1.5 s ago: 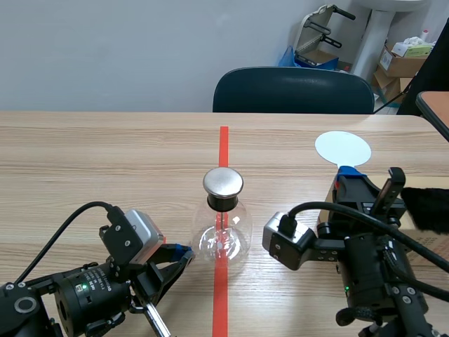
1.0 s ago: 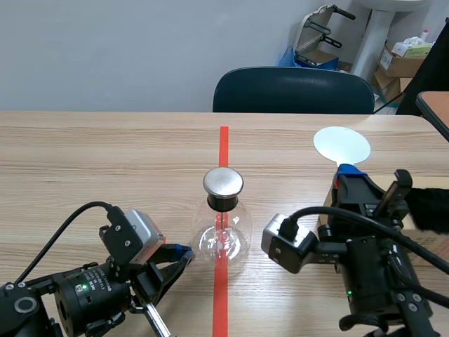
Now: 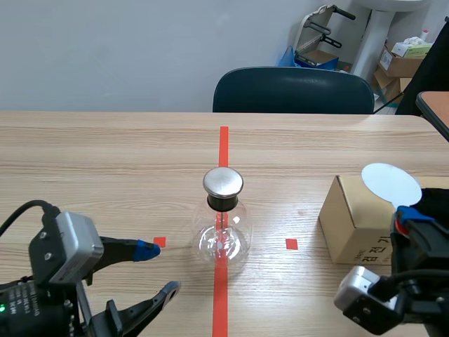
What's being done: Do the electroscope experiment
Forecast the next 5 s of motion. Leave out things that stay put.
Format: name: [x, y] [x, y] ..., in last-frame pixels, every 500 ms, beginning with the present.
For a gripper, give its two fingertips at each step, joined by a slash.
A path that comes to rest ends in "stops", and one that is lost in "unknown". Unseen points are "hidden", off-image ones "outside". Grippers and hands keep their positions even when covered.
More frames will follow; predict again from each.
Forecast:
white paddle with red-tipped handle: [395, 194] [379, 217] [377, 219] stops
robot's left gripper: [162, 256]/[177, 284] [144, 240]/[165, 282] [139, 243]/[157, 297] [137, 242]/[153, 296] stops
robot's right gripper: [401, 219]/[401, 219] [383, 242]/[384, 241] [382, 244]/[382, 244] [373, 253]/[392, 225] [367, 262]/[400, 213] stops

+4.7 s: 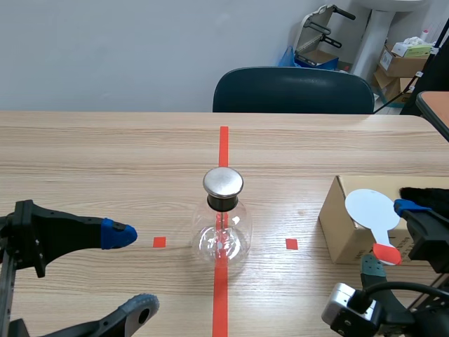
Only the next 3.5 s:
robot's left gripper: [136, 242]/[153, 295] [136, 242]/[153, 295] [136, 244]/[153, 297] [136, 191]/[168, 220] [67, 162]/[109, 183] [42, 191]/[86, 210] [38, 184]/[83, 203] [38, 184]/[83, 203]
robot's right gripper: [367, 262]/[400, 213] [367, 262]/[400, 213] [367, 263]/[400, 214] [421, 306]/outside [366, 237]/[440, 174] [309, 245]/[354, 170] [301, 232]/[352, 165] [300, 232]/[352, 165]

